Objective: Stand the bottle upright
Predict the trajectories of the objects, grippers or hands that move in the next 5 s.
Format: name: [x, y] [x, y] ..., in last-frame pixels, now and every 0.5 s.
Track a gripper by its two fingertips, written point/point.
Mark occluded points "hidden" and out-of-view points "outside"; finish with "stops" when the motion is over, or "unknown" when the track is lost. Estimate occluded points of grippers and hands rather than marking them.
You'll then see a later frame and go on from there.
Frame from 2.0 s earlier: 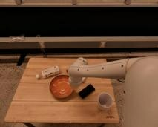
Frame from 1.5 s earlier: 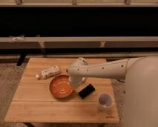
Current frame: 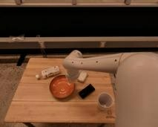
plastic bottle with white label: [49, 73] [49, 73] [49, 73] [49, 73] [49, 73] hidden [55, 70] hidden hidden hidden hidden
robot's right gripper: [74, 84]/[67, 84] [64, 72]/[58, 74] [53, 67]/[46, 73] [50, 66]/[41, 79] [50, 66]/[41, 78] [52, 66]/[43, 77] [55, 65]/[46, 76] [57, 65]/[48, 75] [63, 64]/[53, 74] [64, 64]/[54, 73] [60, 63]/[51, 73]

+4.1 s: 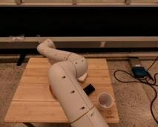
plastic bottle with white label: hidden hidden hidden hidden hidden hidden [59, 69] [55, 68] [53, 67] stops
robot's right gripper: [63, 64]/[54, 73] [63, 63]/[54, 73] [59, 63]/[50, 73] [58, 62]/[49, 73] [57, 65]/[52, 71] [54, 66]/[54, 67] [51, 65]/[50, 65] [48, 61]/[47, 62] [49, 60]/[48, 60] [50, 59]/[50, 60] [51, 61]/[50, 61]

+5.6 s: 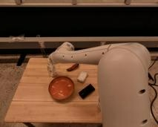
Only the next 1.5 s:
robot's right gripper: [51, 63]/[49, 64] [54, 62]/[43, 67] [54, 61]/[40, 69] [54, 60]/[40, 69]

